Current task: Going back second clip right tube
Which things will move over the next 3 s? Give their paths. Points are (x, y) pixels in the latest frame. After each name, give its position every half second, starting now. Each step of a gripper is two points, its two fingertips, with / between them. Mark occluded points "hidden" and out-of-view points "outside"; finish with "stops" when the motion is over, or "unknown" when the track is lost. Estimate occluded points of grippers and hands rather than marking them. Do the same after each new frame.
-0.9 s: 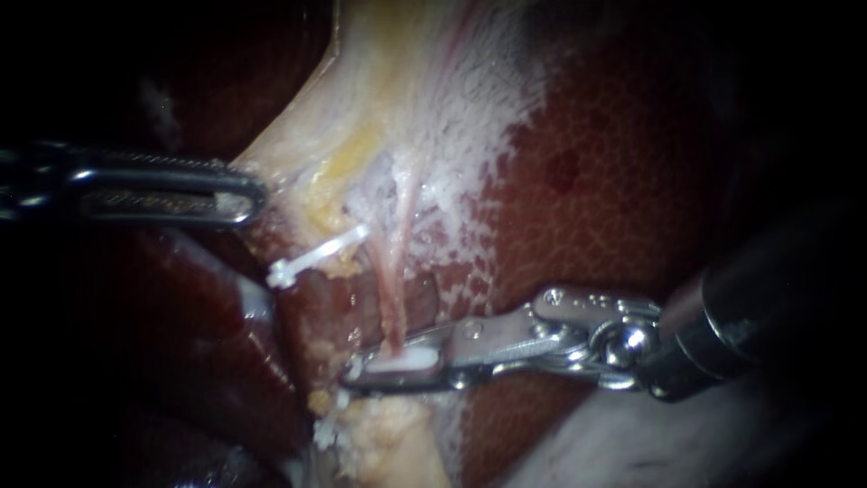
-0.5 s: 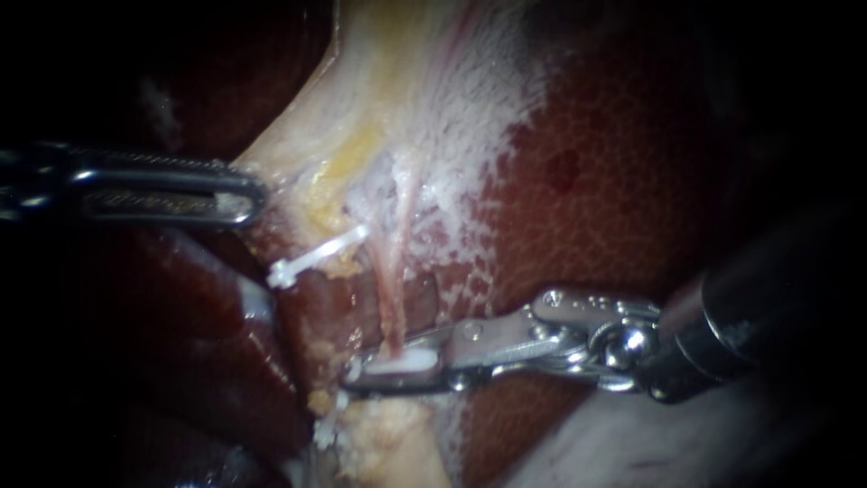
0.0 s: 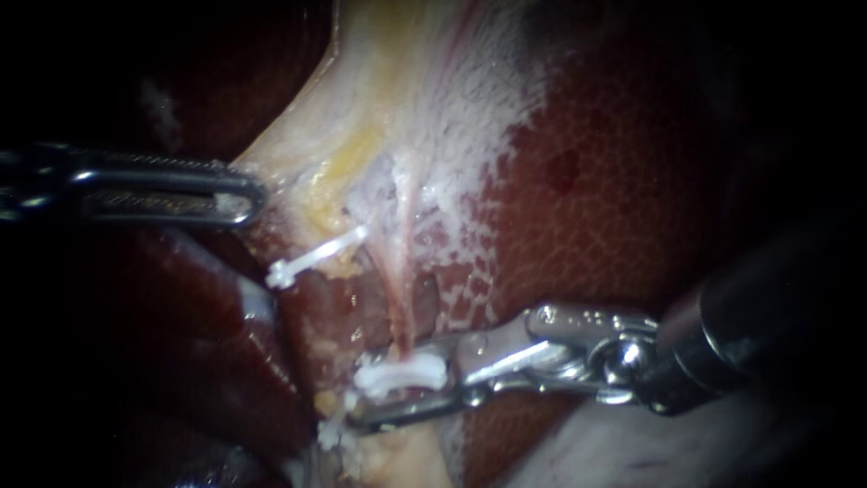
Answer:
white surgical clip: (402, 370) (402, 361) (404, 359) (405, 358) (406, 357) (416, 357) (425, 357)
pale yellowish gallbladder: (368, 121) (367, 121) (366, 121) (364, 119) (366, 118) (377, 120) (388, 122)
left gripper: (259, 191)/(260, 209) (257, 191)/(259, 209) (255, 191)/(256, 209) (253, 188)/(255, 206) (253, 186)/(255, 203) (294, 204)/(294, 221) (335, 221)/(332, 238)
right gripper: (363, 361)/(348, 422) (363, 319)/(355, 405) (405, 312)/(394, 400) (474, 274)/(478, 373) (513, 256)/(518, 359) (518, 256)/(522, 359) (522, 255)/(527, 359)

